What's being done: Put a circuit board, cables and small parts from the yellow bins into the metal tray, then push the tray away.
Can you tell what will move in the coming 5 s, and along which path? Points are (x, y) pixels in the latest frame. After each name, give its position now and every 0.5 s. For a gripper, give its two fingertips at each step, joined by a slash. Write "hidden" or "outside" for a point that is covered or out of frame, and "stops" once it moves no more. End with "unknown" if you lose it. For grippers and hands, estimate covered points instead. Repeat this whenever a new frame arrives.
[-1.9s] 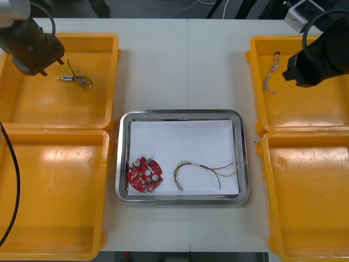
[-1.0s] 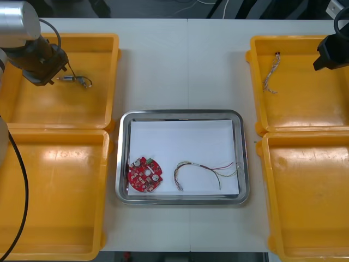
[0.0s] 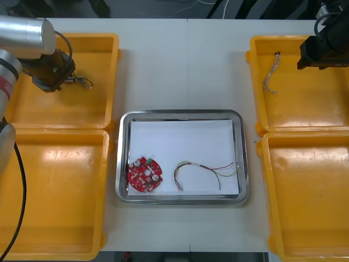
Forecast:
small blue and silver solenoid with wire: (71, 80) (69, 84) (70, 84) (52, 88) (64, 81) (77, 74) (99, 95) (121, 116) (143, 138) (141, 142) (142, 144)
left gripper: (60, 90)/(73, 75) (65, 86)/(70, 80) (66, 86)/(71, 81) (48, 90)/(56, 85) (60, 82)/(70, 77) (73, 73)/(83, 70) (95, 94)/(105, 92) (118, 116)/(126, 115) (140, 137)/(147, 137) (137, 141)/(145, 141) (133, 139)/(150, 141)
right gripper: (298, 68)/(321, 69) (282, 69)/(303, 74) (276, 87)/(294, 92) (270, 92)/(287, 97) (269, 94)/(285, 98) (268, 95)/(282, 99) (272, 91)/(288, 96) (277, 87)/(294, 93) (281, 83)/(300, 90) (282, 77)/(302, 84) (279, 77)/(297, 85)

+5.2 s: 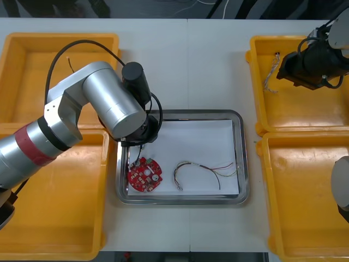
bundled white cable: (272, 74) (272, 74) (272, 74) (272, 74) (271, 74) (272, 76) (277, 80) (287, 82) (299, 87) (303, 91) (303, 93)
left gripper: (132, 138)/(151, 140) (115, 121)/(137, 120) (100, 95)/(122, 89) (77, 82)/(100, 77) (64, 76)/(86, 70) (64, 77)/(83, 70) (68, 83)/(85, 76) (74, 88)/(91, 80) stops
right gripper: (278, 77)/(295, 86) (273, 84)/(290, 91) (266, 87)/(283, 94) (268, 88)/(276, 92) (271, 90)/(273, 91) (276, 90)/(280, 91) (292, 87)/(296, 88) (309, 86)/(312, 87) (325, 87)/(328, 88) (329, 90)/(338, 92) (326, 91)/(340, 93)

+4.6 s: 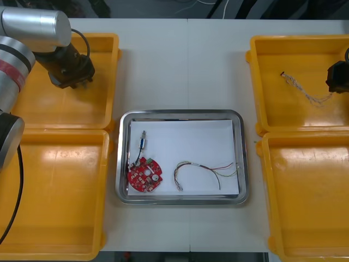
small silver solenoid with wire: (82, 80) (82, 79) (82, 79) (80, 74) (78, 69) (82, 71) (87, 72) (93, 74) (98, 76) stops
bundled white cable: (304, 92) (303, 94) (303, 95) (303, 96) (303, 96) (303, 96) (303, 96) (303, 96) (303, 95) (303, 89) (303, 83)
left gripper: (75, 88)/(92, 81) (76, 87)/(90, 82) (78, 85)/(88, 82) (76, 80)/(86, 77) (74, 74)/(84, 71) (78, 75)/(88, 74) (82, 75)/(93, 75) (88, 77)/(98, 77) (92, 79)/(102, 78) stops
right gripper: (329, 91)/(339, 92) (325, 91)/(340, 93) (321, 91)/(341, 93) (312, 88)/(334, 90) (302, 87)/(321, 88) (297, 94)/(310, 94) (292, 96)/(305, 95) (291, 96)/(304, 94) (291, 95)/(303, 93) (295, 89)/(303, 86) (299, 82)/(303, 80)

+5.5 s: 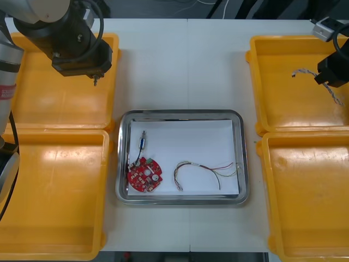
small silver solenoid with wire: (97, 75) (97, 75) (96, 75) (96, 74) (95, 74) (95, 74) (95, 74) (96, 74) (97, 74) (98, 74) (112, 82)
bundled white cable: (320, 82) (280, 77) (246, 98) (224, 124) (208, 138) (202, 140) stops
left gripper: (91, 78)/(101, 77) (91, 78)/(101, 77) (91, 78)/(101, 77) (91, 78)/(101, 77) (91, 77)/(101, 76) (91, 77)/(101, 76) (91, 77)/(101, 76) (91, 77)/(101, 76) (92, 77)/(102, 76) (93, 77)/(103, 76) (107, 85)/(117, 84)
right gripper: (316, 81)/(319, 80) (280, 77)/(282, 75) (246, 99)/(248, 96) (224, 127)/(225, 123) (205, 141)/(206, 137) (198, 144)/(199, 138) (196, 146)/(197, 136) (200, 145)/(201, 133) (226, 135)/(227, 126) (252, 125)/(253, 119) (290, 127)/(290, 122)

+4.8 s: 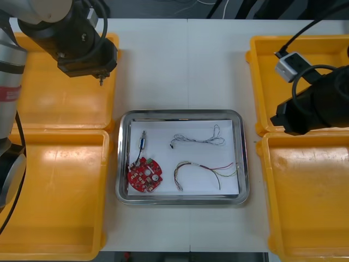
small silver solenoid with wire: (102, 75) (128, 94) (147, 117) (152, 133) (154, 138) stops
left gripper: (97, 78)/(107, 76) (123, 96)/(132, 96) (143, 119)/(151, 120) (149, 135)/(157, 136) (149, 139)/(160, 141) (143, 136)/(161, 139) (127, 126)/(149, 127) (96, 118)/(119, 117) (57, 111)/(82, 108) (27, 114)/(50, 110) (9, 130)/(28, 127)
right gripper: (273, 123)/(273, 118) (315, 134)/(315, 128) (344, 144)/(343, 138) (347, 147)/(346, 141) (346, 148)/(346, 142) (345, 147)/(344, 141) (347, 145)/(346, 139) (327, 150)/(325, 145) (277, 161)/(275, 155) (233, 174)/(232, 166) (207, 187)/(207, 178)

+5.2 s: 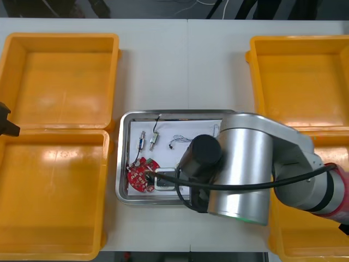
small blue and silver solenoid with wire: (140, 144) (140, 144) (140, 144) (140, 144) (140, 144) (140, 144) (140, 142) (135, 136) (139, 126) (143, 116) (148, 106)
small silver solenoid with wire: (154, 137) (154, 137) (154, 137) (154, 137) (154, 137) (154, 137) (154, 134) (149, 127) (152, 117) (156, 107) (161, 96)
bundled white cable: (200, 139) (200, 139) (200, 139) (200, 139) (200, 139) (200, 139) (199, 137) (193, 127) (196, 117) (199, 106) (203, 96)
metal tray lined with white paper: (182, 157) (182, 157) (182, 157) (182, 157) (182, 157) (182, 157) (181, 155) (177, 145) (181, 134) (185, 123) (189, 112)
round red circuit board: (145, 175) (145, 175) (145, 175) (145, 175) (145, 175) (144, 174) (143, 171) (141, 165) (145, 154) (150, 143) (155, 131)
multicoloured wire harness: hidden hidden (202, 171) (202, 171) (202, 171) (202, 171) (201, 169) (198, 158) (201, 147) (205, 135) (209, 124)
right gripper: (195, 194)/(195, 184) (179, 202)/(179, 192) (178, 207)/(178, 196) (175, 204)/(175, 194) (174, 204)/(174, 195) (174, 203)/(174, 196) (175, 200)/(175, 194) (178, 189)/(178, 184) (183, 177)/(183, 172) (188, 165)/(188, 159) (192, 153)/(192, 147)

